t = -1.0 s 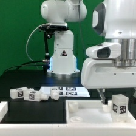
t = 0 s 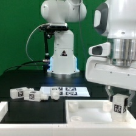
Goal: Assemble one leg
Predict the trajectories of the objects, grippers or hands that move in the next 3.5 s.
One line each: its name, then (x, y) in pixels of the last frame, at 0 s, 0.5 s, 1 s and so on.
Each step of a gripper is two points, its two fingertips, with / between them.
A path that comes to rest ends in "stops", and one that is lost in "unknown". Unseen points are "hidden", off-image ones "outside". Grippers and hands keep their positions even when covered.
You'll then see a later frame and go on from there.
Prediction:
white table leg with tags: (120, 109) (120, 109) (119, 109) (119, 109) (120, 109) (119, 109) (114, 109) (113, 109)
white square tabletop: (97, 113) (98, 113) (97, 113) (97, 113) (97, 113) (98, 113) (93, 112) (93, 112)
gripper: (115, 102)/(126, 105) (119, 102)/(122, 105) (119, 102)/(120, 105) (114, 101)/(125, 106) (110, 102)/(130, 106) (113, 104)/(129, 105) (109, 104)/(121, 106) (108, 104)/(120, 106)

